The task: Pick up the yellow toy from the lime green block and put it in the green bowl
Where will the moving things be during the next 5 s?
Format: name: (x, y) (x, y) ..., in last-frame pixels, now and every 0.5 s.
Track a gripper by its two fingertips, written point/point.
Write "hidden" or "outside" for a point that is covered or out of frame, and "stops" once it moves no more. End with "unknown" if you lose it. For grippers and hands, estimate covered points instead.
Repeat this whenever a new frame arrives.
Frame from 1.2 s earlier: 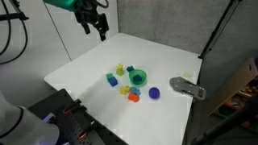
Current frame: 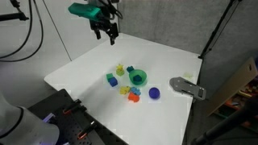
yellow star-shaped toy: (120, 67) (120, 67) (120, 67) (120, 67) (119, 67) (119, 68) (119, 68) (126, 68) (133, 69) (137, 70) (136, 72)
black robot gripper: (99, 39)/(112, 44) (106, 42)/(117, 47) (110, 46)/(120, 51) (112, 52)/(121, 56) (114, 57)/(121, 61) (116, 61)/(121, 64) (119, 65)/(122, 68) (125, 66)/(129, 68) (132, 66)/(135, 68) (136, 65)/(139, 67) (134, 59)/(140, 63)

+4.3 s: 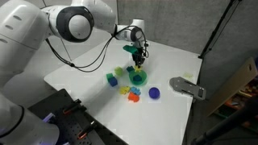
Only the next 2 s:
yellow star-shaped toy: (138, 69) (136, 71) (135, 74) stops
black robot gripper: (137, 66)/(139, 68) (134, 61)/(140, 64) (132, 56)/(141, 60) (126, 49)/(135, 53) (119, 41)/(129, 46)

